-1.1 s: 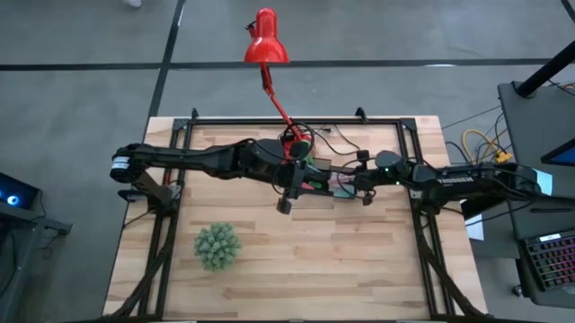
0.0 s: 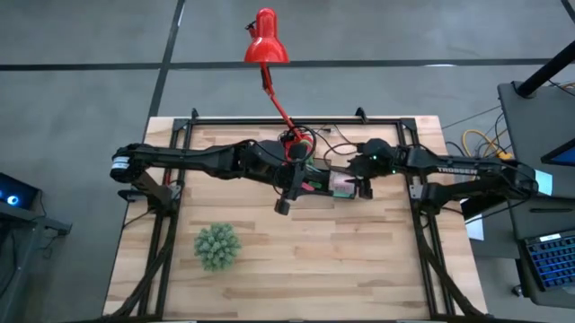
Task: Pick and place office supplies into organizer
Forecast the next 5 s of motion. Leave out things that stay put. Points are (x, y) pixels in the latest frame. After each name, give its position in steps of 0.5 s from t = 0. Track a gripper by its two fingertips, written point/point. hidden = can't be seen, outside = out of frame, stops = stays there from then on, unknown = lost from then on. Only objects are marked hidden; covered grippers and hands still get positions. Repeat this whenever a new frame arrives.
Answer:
robot's left gripper: (318, 181)/(315, 191) (315, 179)/(312, 189) (290, 167)/(290, 173) (248, 167)/(249, 168) (232, 177)/(232, 177) (227, 180)/(227, 180) (226, 177)/(226, 177) (226, 178)/(226, 178) (228, 189)/(228, 189) stops
robot's right gripper: (345, 180)/(345, 171) (341, 170)/(342, 161) (353, 167)/(354, 160) (352, 171)/(353, 165) (352, 170)/(353, 164) (353, 170)/(354, 165) (361, 180)/(361, 179) (364, 187)/(364, 187) stops

